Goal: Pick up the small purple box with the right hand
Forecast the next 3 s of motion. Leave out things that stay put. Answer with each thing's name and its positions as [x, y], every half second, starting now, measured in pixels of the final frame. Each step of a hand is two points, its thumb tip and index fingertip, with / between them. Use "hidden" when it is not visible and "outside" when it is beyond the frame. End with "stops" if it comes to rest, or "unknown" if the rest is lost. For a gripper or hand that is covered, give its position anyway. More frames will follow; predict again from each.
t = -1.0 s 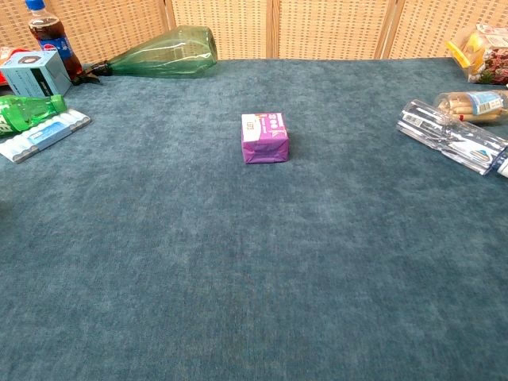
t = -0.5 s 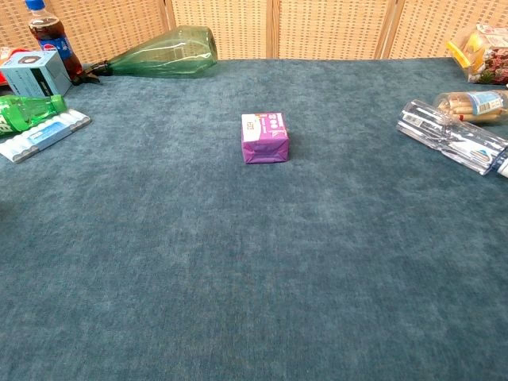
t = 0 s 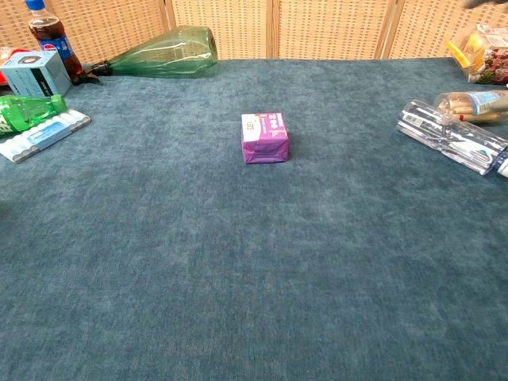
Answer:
small purple box: [264, 138] [264, 138] [264, 138] [264, 138] [269, 138] [293, 124] [321, 67]
right robot hand: [466, 6]/[437, 0] [348, 111]/[315, 14] [287, 129]/[257, 52] [277, 161]/[249, 96] [277, 162]/[255, 105] [296, 138]/[289, 95] [324, 82]/[322, 34]

